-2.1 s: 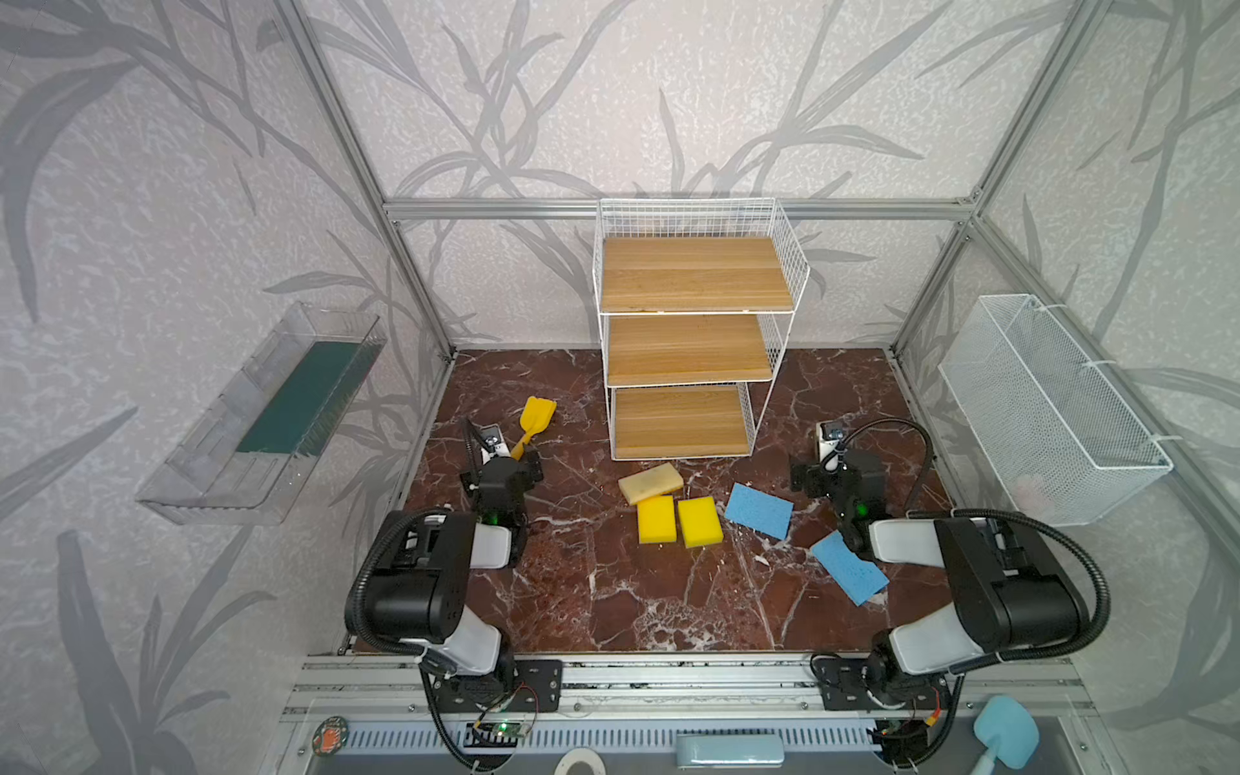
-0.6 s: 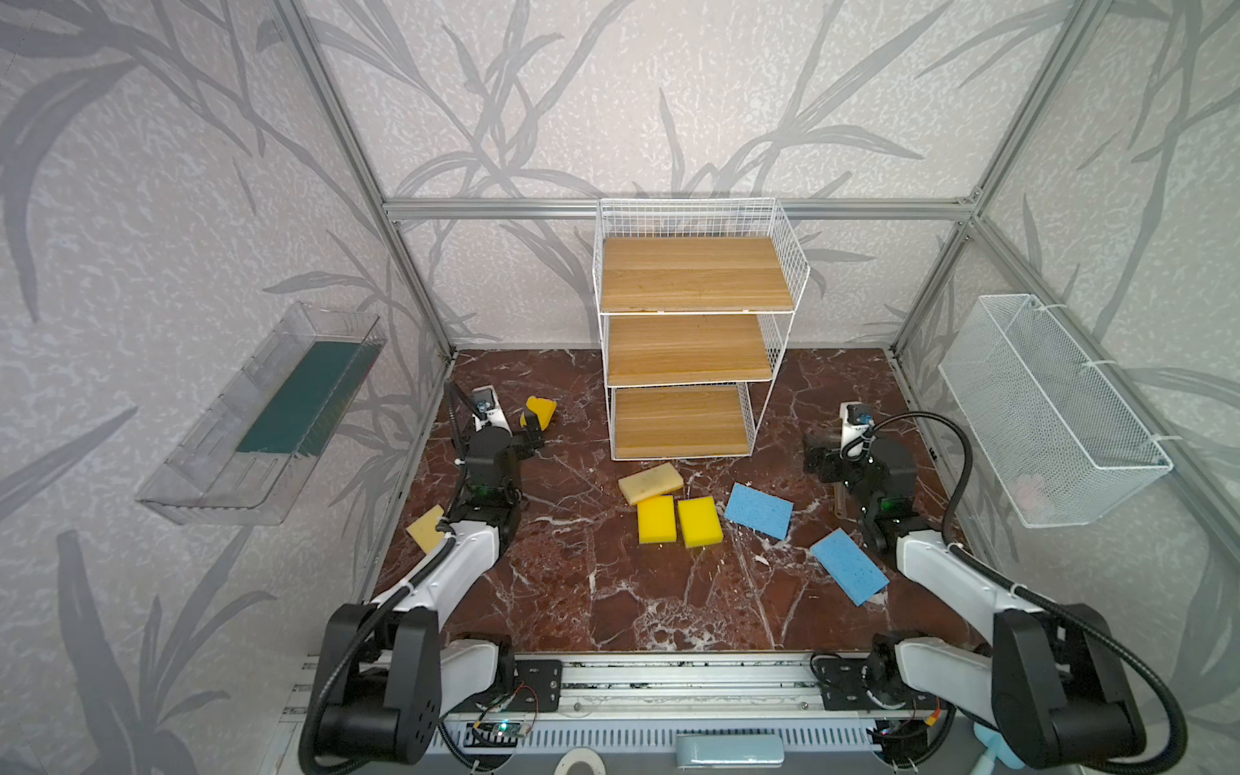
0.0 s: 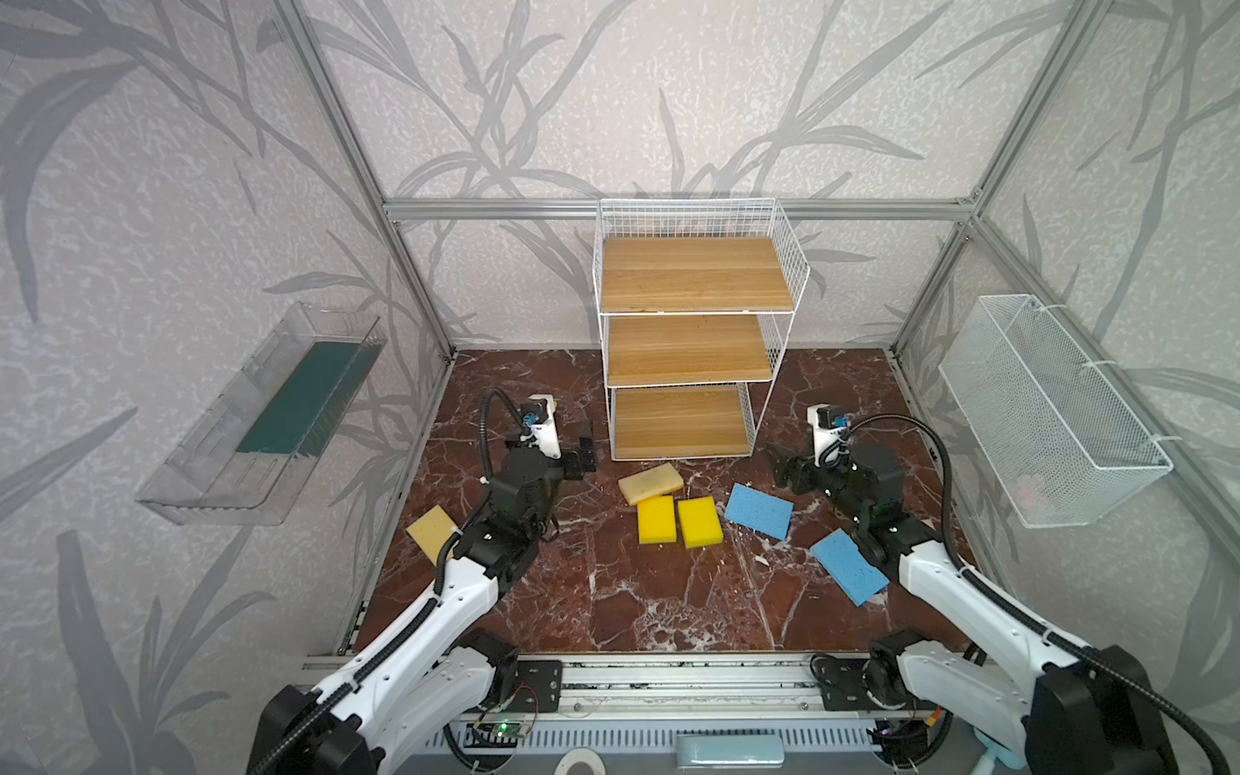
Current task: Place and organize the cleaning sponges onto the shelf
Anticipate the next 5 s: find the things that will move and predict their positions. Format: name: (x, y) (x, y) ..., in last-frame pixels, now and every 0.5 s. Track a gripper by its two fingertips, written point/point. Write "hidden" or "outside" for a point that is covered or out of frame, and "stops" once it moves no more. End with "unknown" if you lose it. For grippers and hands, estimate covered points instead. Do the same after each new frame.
robot's left gripper: (540, 418)/(589, 420) (572, 412)/(605, 414) (581, 391)/(607, 391) (583, 372)/(607, 371) (570, 376)/(609, 372) (559, 407)/(603, 401) (593, 467)/(636, 468) (607, 497)/(645, 500) (619, 495)/(653, 497) (628, 481)/(649, 480) (639, 476)/(640, 476)
robot's right gripper: (767, 444)/(804, 434) (755, 422)/(779, 417) (741, 400)/(753, 397) (731, 382)/(744, 380) (721, 393)/(754, 385) (745, 417)/(782, 409) (752, 475)/(785, 473) (747, 481)/(778, 479) (742, 487)/(772, 487) stops

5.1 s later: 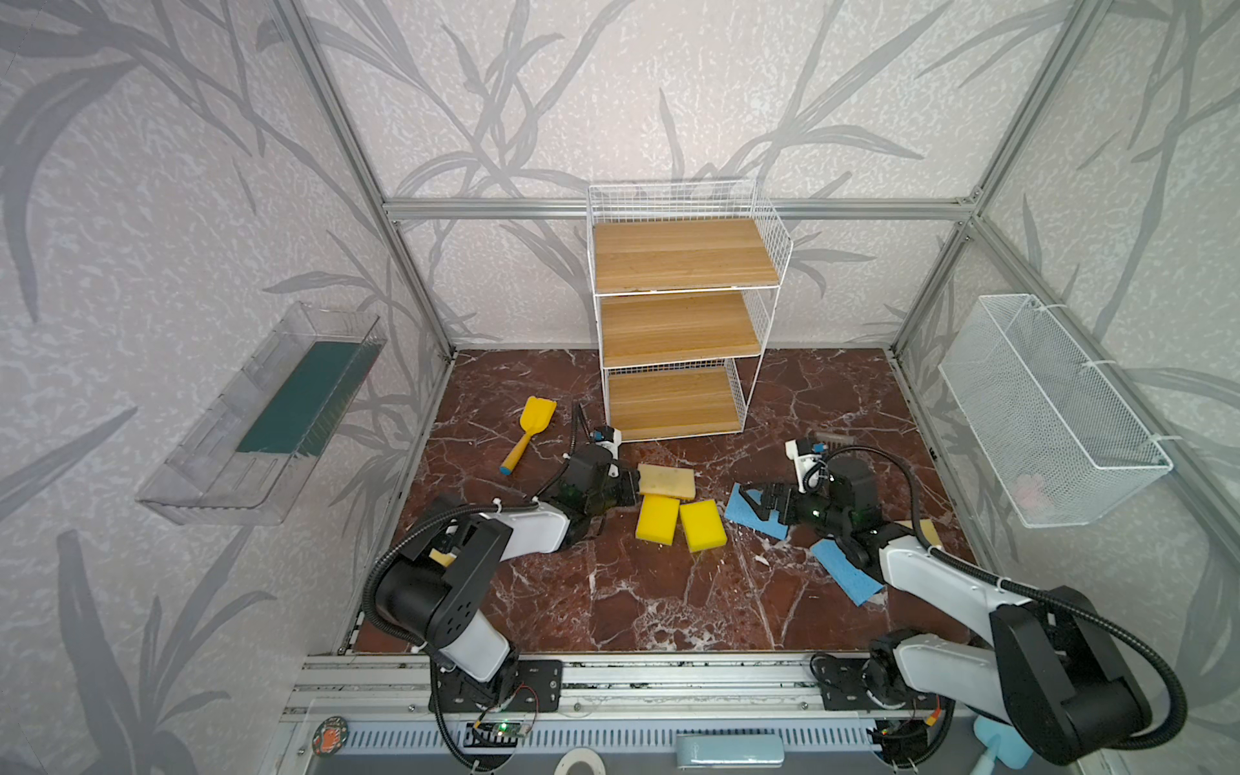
orange and tan sponge: (666, 480) (665, 480) (665, 480) (666, 480) (668, 480) hidden hidden (637, 471) hidden (632, 496) (632, 496)
robot's left gripper: (639, 475)/(640, 475) (635, 455)/(637, 455) (629, 480)/(655, 472) (640, 488)/(657, 480) (644, 470)/(648, 468) (595, 461)/(600, 460) (569, 477)/(575, 478) (616, 482)/(636, 491) (621, 474)/(671, 486) (569, 517)/(619, 513) (555, 535)/(603, 525)
robot's right gripper: (741, 489)/(771, 489) (738, 483)/(768, 483) (735, 484)/(764, 485) (733, 484)/(761, 486) (733, 488)/(761, 491) (731, 493)/(761, 490) (718, 497)/(750, 492) (719, 493)/(752, 492) (730, 494)/(766, 493) (674, 490)/(702, 467) (642, 505)/(659, 468)

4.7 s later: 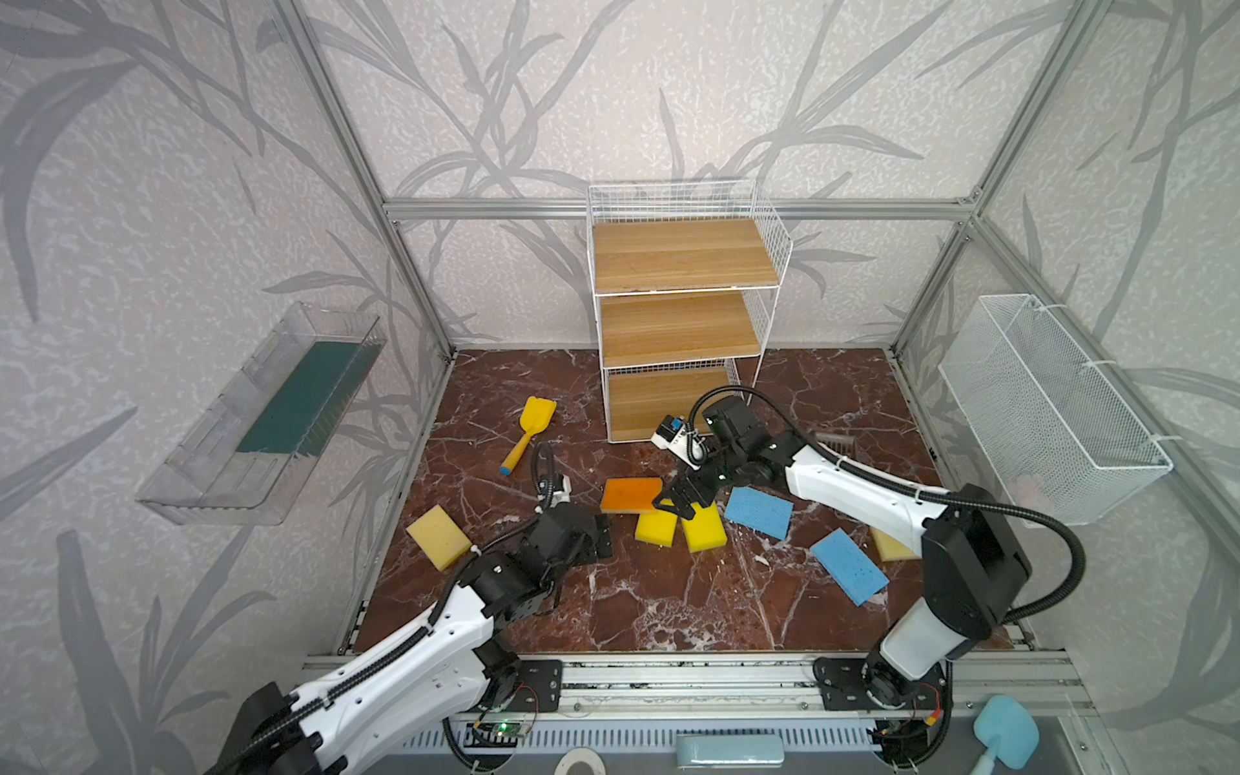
orange and tan sponge: (632, 496) (632, 496) (632, 496) (632, 496) (632, 496) (635, 496) (634, 496) (634, 496) (642, 488) (661, 463) (679, 421)
robot's right gripper: (655, 504)/(676, 470) (639, 509)/(654, 472) (637, 512)/(651, 477) (639, 512)/(651, 481) (646, 508)/(655, 486) (663, 486)/(682, 463) (637, 507)/(662, 474) (635, 520)/(659, 490) (643, 515)/(659, 495) (670, 482)/(692, 470) (671, 440)/(694, 438)

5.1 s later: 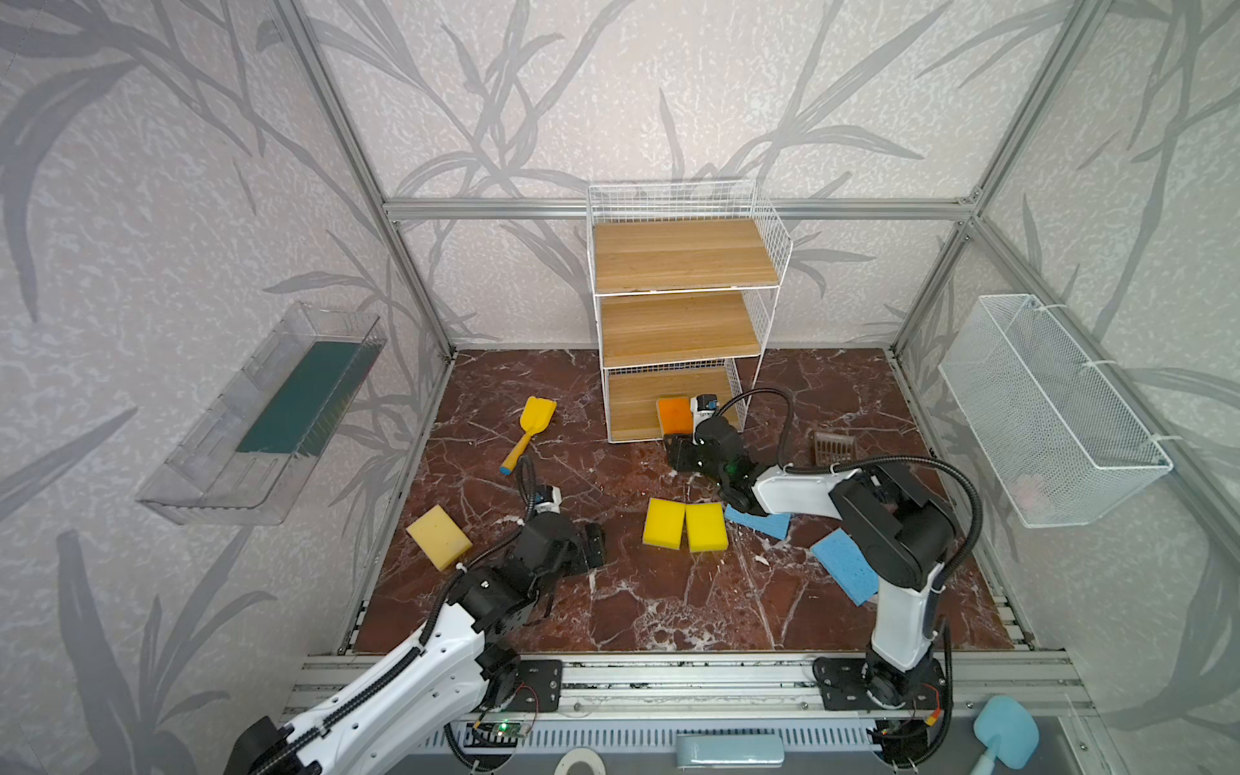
orange and tan sponge: (674, 417) (642, 401) (627, 397) stops
robot's left gripper: (557, 540)/(603, 530) (554, 538)/(599, 527) (549, 540)/(596, 529) (548, 542)/(594, 531) (539, 538)/(587, 525) (503, 517)/(556, 498) (502, 498)/(547, 486) (487, 514)/(529, 496) (480, 510)/(525, 484) (453, 532)/(483, 499) (448, 549)/(473, 517)
robot's right gripper: (665, 436)/(689, 436) (631, 415)/(654, 416) (617, 416)/(640, 419) (608, 413)/(638, 416) (609, 415)/(641, 419) (640, 439)/(672, 442) (665, 455)/(694, 455) (680, 433)/(704, 438) (677, 434)/(703, 439) (681, 451)/(710, 452) (682, 455)/(712, 454)

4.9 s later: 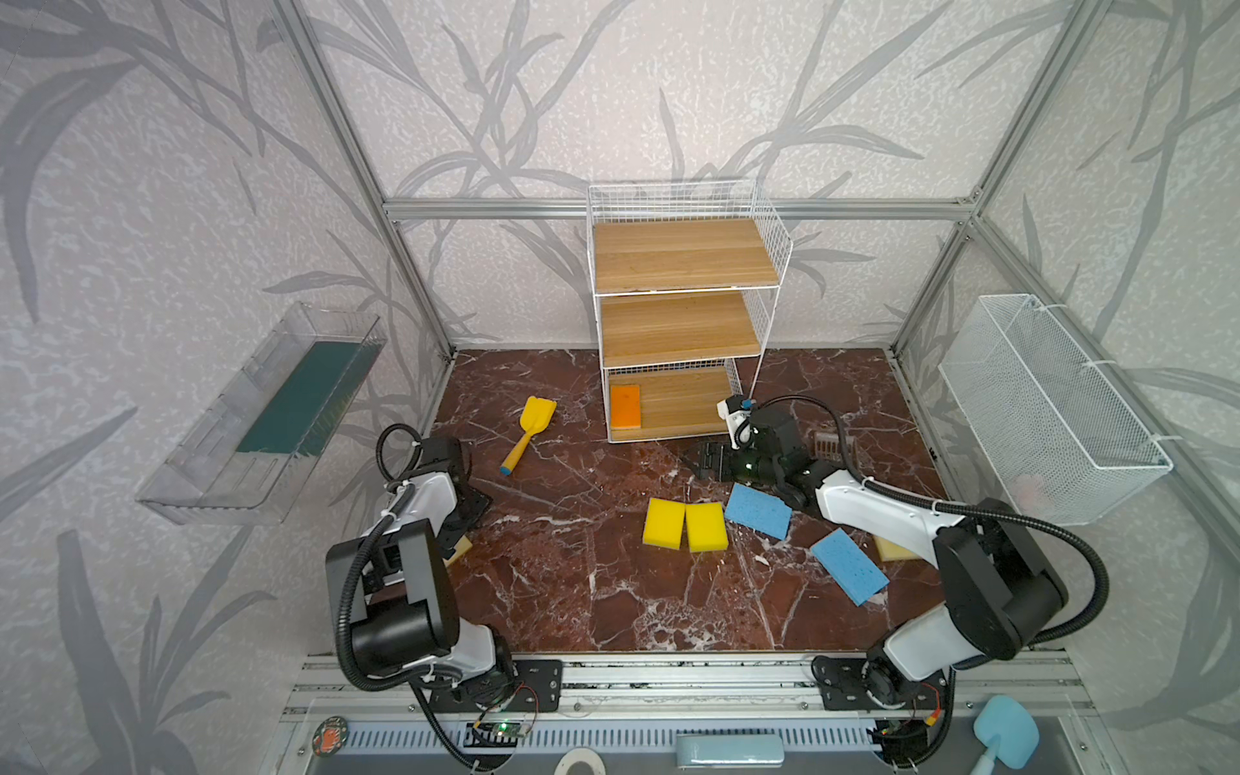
orange and tan sponge: (438, 537) (444, 534) (462, 527) (541, 500) (634, 476) (651, 479) (661, 480) (661, 480) (661, 480) hidden hidden
robot's left gripper: (447, 549)/(475, 515) (454, 541)/(465, 527) (462, 527)/(463, 526) (543, 505)/(544, 505) (677, 471)/(678, 471) (653, 483)/(662, 473) (606, 502)/(640, 482) (571, 526)/(612, 507) (564, 527)/(606, 510) (561, 531)/(603, 514) (558, 538)/(601, 522)
robot's right gripper: (681, 455)/(712, 454) (690, 447)/(719, 448) (687, 446)/(714, 449) (702, 458)/(726, 466) (732, 457)/(756, 467) (722, 471)/(752, 477) (671, 486)/(710, 478) (646, 494)/(690, 486) (634, 496)/(677, 486) (646, 497)/(676, 489) (651, 487)/(679, 478)

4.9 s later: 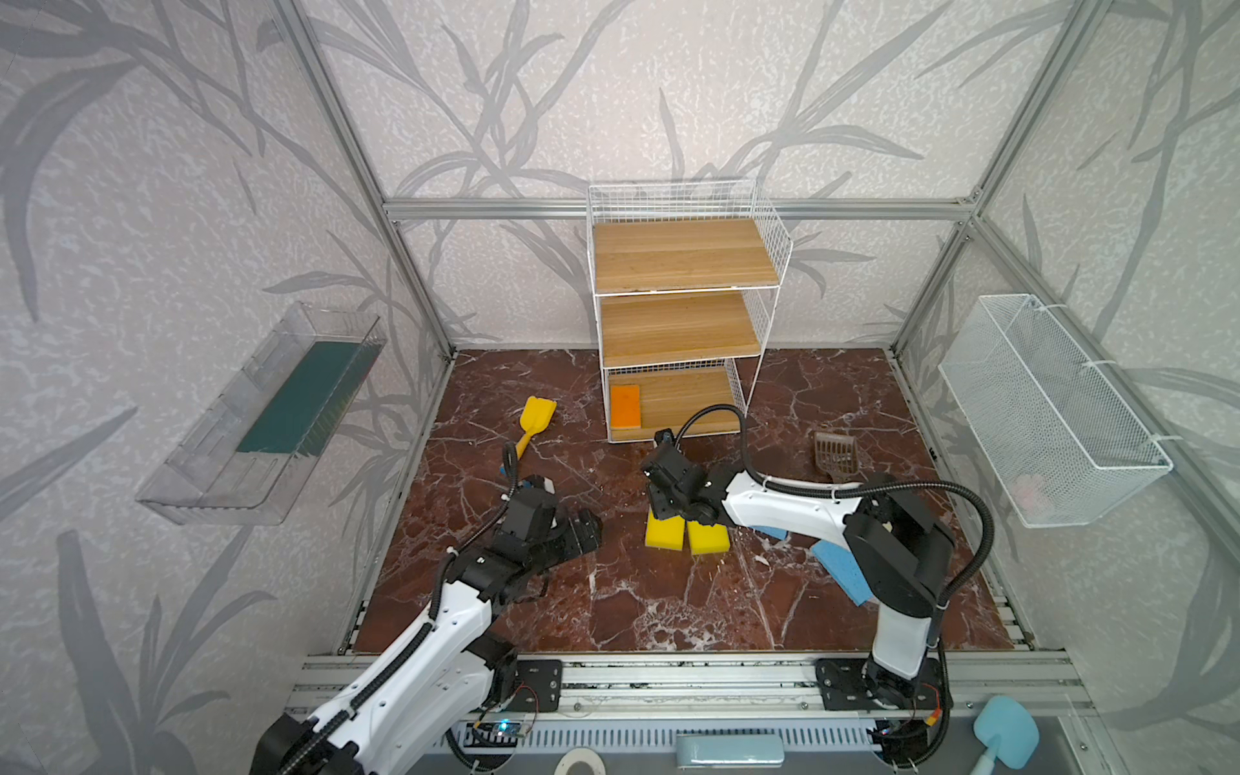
orange and tan sponge: hidden (657, 434) (663, 415) (657, 404) stops
robot's left gripper: (558, 540)/(601, 523) (562, 533)/(605, 517) (567, 531)/(608, 516) (567, 527)/(609, 513) (567, 529)/(609, 515) (567, 527)/(609, 514) (568, 525)/(610, 511) (585, 509)/(628, 502) (617, 512)/(649, 512) (651, 523)/(657, 523) (650, 504)/(651, 504)
robot's right gripper: (653, 493)/(682, 484) (653, 457)/(681, 449) (656, 436)/(682, 429) (647, 428)/(672, 421) (647, 415)/(673, 410) (644, 417)/(675, 412) (644, 421)/(679, 415) (663, 421)/(702, 413) (727, 465)/(767, 462) (737, 495)/(772, 492) (719, 502)/(742, 499)

